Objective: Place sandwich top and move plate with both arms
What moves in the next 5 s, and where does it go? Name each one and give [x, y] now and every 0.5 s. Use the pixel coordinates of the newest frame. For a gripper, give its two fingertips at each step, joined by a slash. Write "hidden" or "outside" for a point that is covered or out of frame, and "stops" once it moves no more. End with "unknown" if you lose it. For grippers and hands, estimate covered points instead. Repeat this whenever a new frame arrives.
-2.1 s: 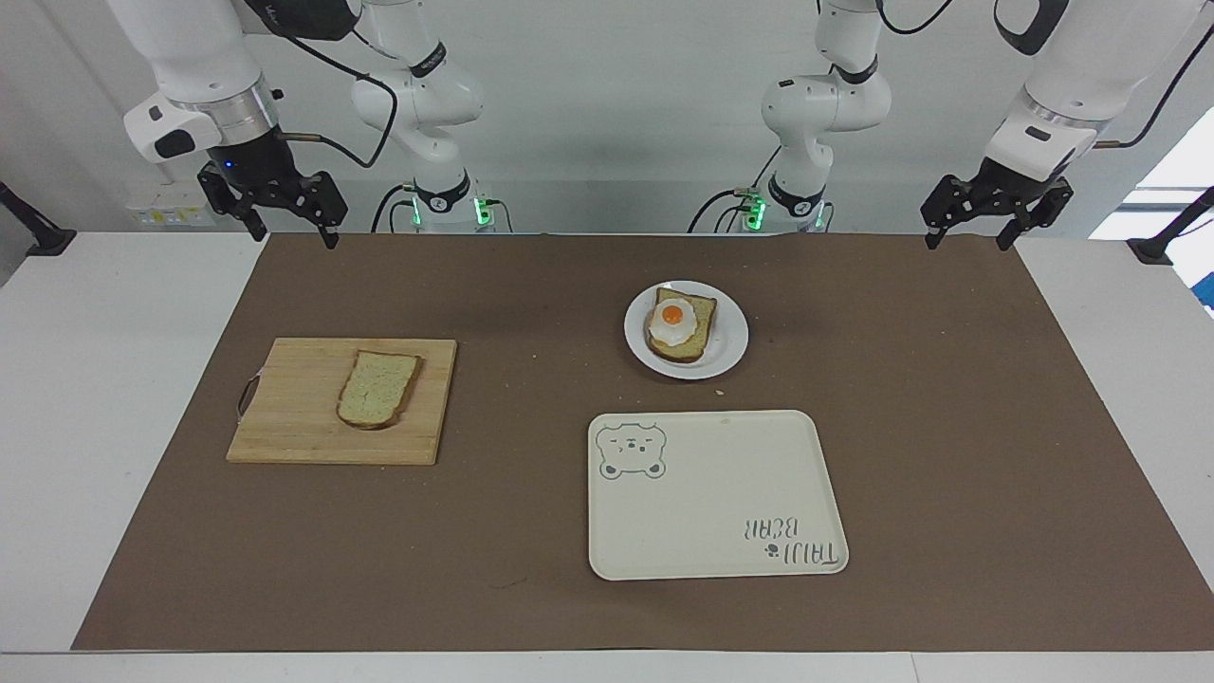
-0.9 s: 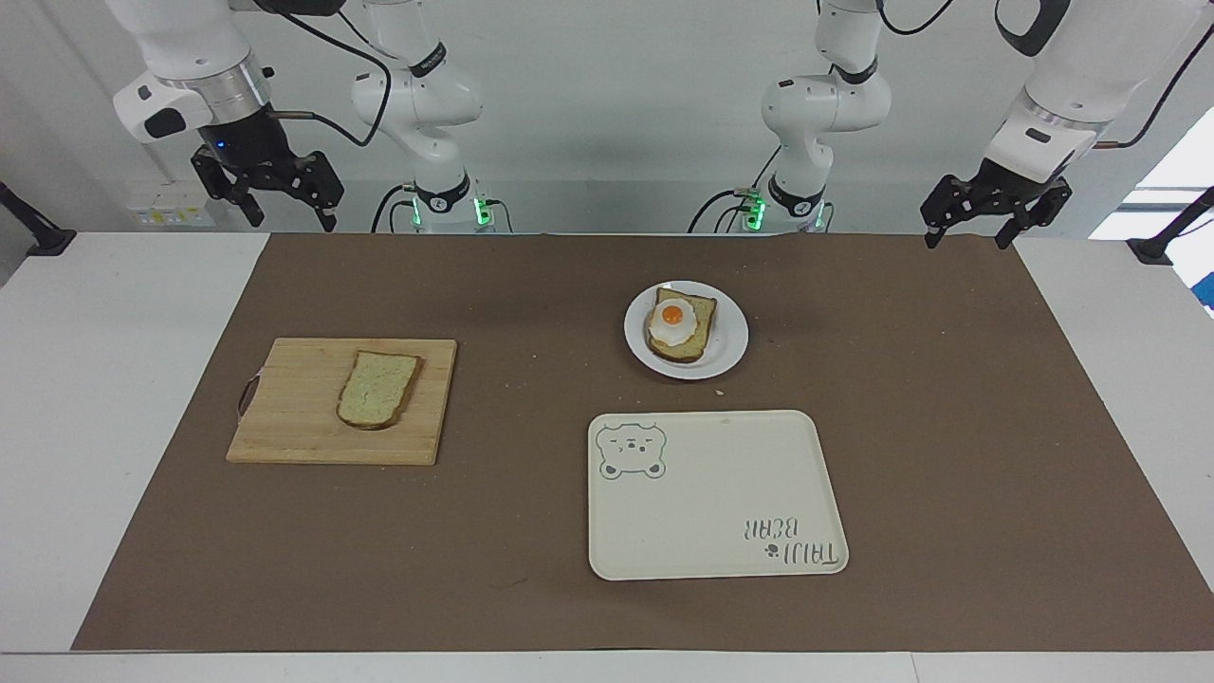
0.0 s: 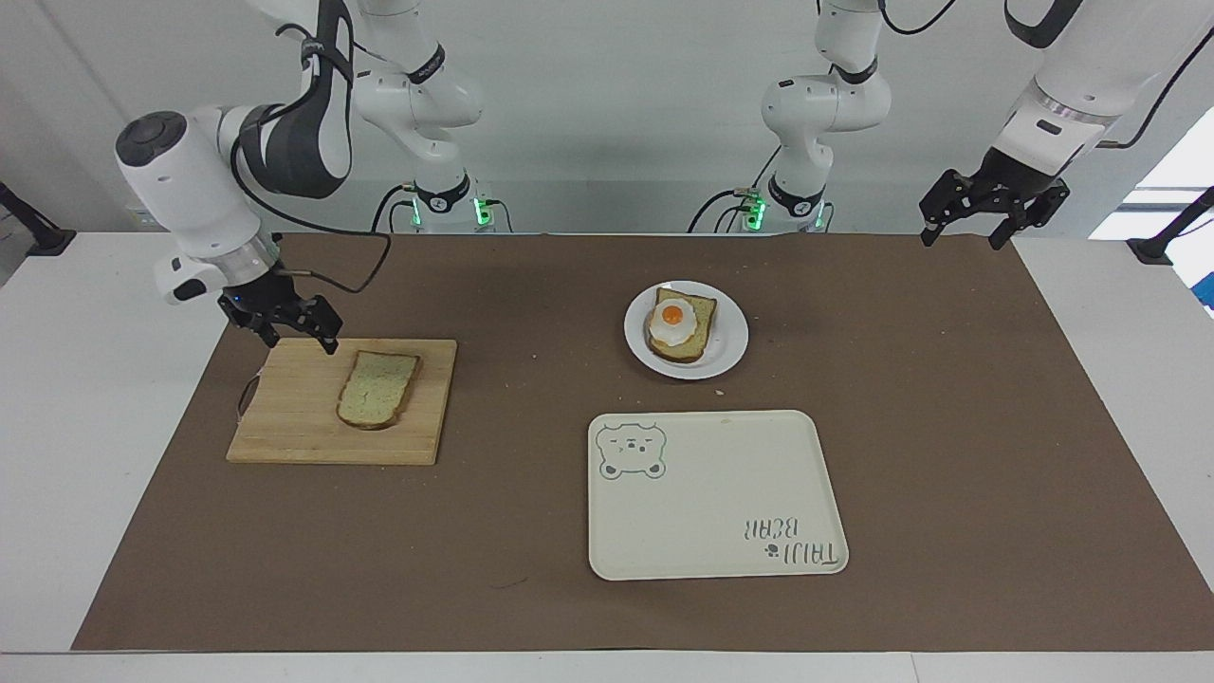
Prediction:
plain bread slice: [379, 389] [379, 389] [379, 389] [379, 389] [379, 389] [385, 387] [423, 347] [569, 324] [688, 311] stops
robot's left gripper: [930, 241]/[993, 243] [931, 241]/[994, 243] [931, 241]/[994, 243] [931, 241]/[994, 243] [931, 241]/[994, 243] [931, 241]/[994, 243] [931, 241]/[994, 243] [931, 241]/[994, 243] [923, 236]/[986, 239] [914, 236]/[972, 246] [894, 251]/[943, 269]
robot's right gripper: [275, 343]/[330, 349] [310, 377]/[358, 381] [320, 389]/[367, 392] [342, 394]/[369, 395] [348, 395]/[359, 396] [353, 390]/[358, 390] [392, 348]/[398, 346] [540, 325]/[546, 323] [670, 311]/[675, 310] [671, 312]/[676, 311] [647, 328]/[666, 324]

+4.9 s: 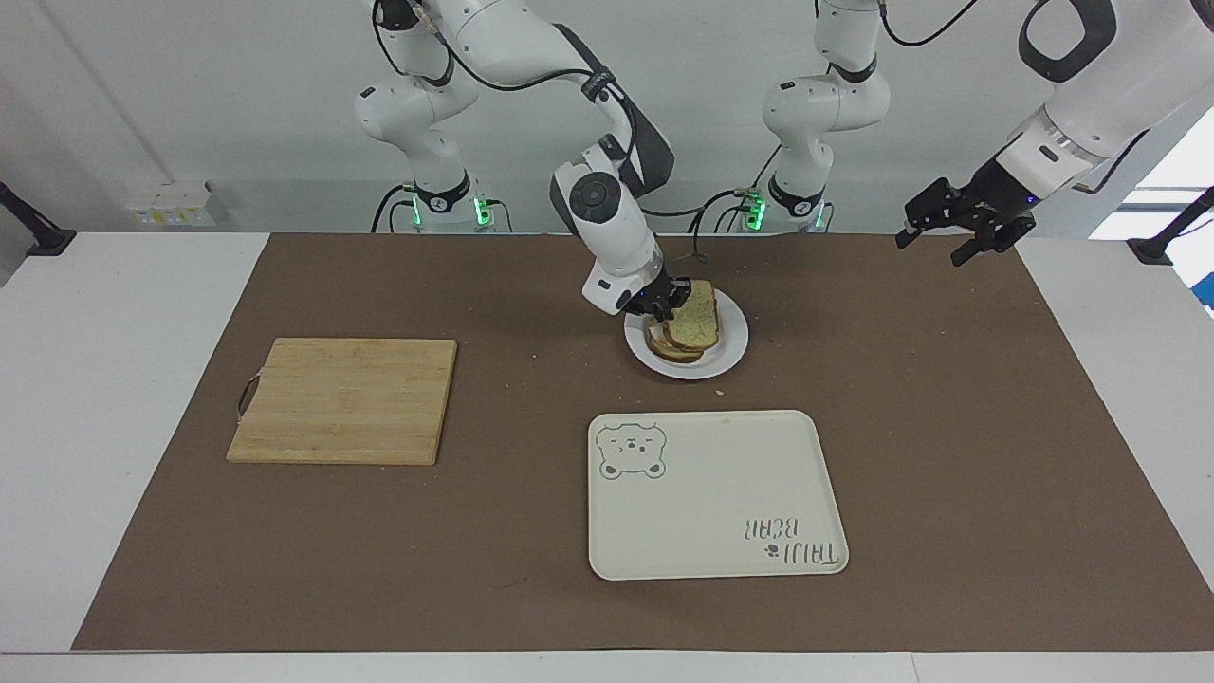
plain bread slice: [692, 315] [689, 315] [689, 315] [689, 315] [689, 315] [683, 310] [682, 305] [696, 309] [716, 331] [736, 381] [742, 449]
white round plate: [687, 330] [687, 330] [687, 330] [687, 330] [687, 330] [683, 325] [682, 325] [696, 334] [716, 360] [740, 413] [751, 481]
toast with fried egg: [681, 324] [681, 324] [681, 324] [681, 324] [681, 324] [677, 322] [675, 321] [687, 328] [706, 353] [728, 404] [737, 470]
robot's left gripper: [903, 244]/[953, 260] [872, 272]/[914, 293] [818, 298]/[850, 322] [748, 304]/[777, 325] [727, 303]/[748, 318] [712, 307]/[723, 316] [716, 310]/[720, 313] [737, 317]/[739, 319] [760, 328]/[762, 330] [786, 377]/[788, 378] [793, 442]/[794, 442]
robot's right gripper: [660, 319]/[669, 317] [560, 350]/[610, 345] [414, 327]/[476, 328] [314, 247]/[380, 255] [275, 234]/[340, 244] stops

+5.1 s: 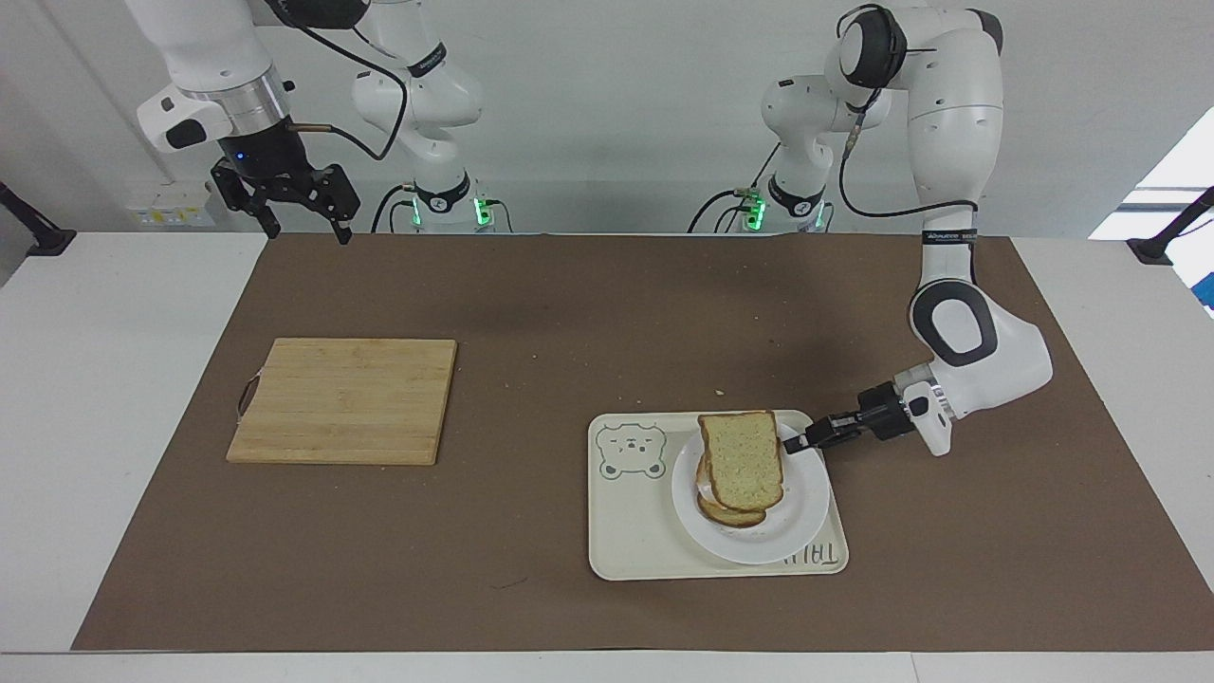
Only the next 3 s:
plain bread slice: [742, 459] [709, 473] stops
white round plate: [751, 491] [717, 505] stops
toast with fried egg: [738, 480] [704, 491] stops
robot's left gripper: [790, 448]/[791, 448] [757, 459]/[762, 459] [789, 446]/[816, 450] [841, 423]/[887, 423] [925, 354]/[987, 352] [931, 279]/[996, 277] [926, 266]/[992, 264]

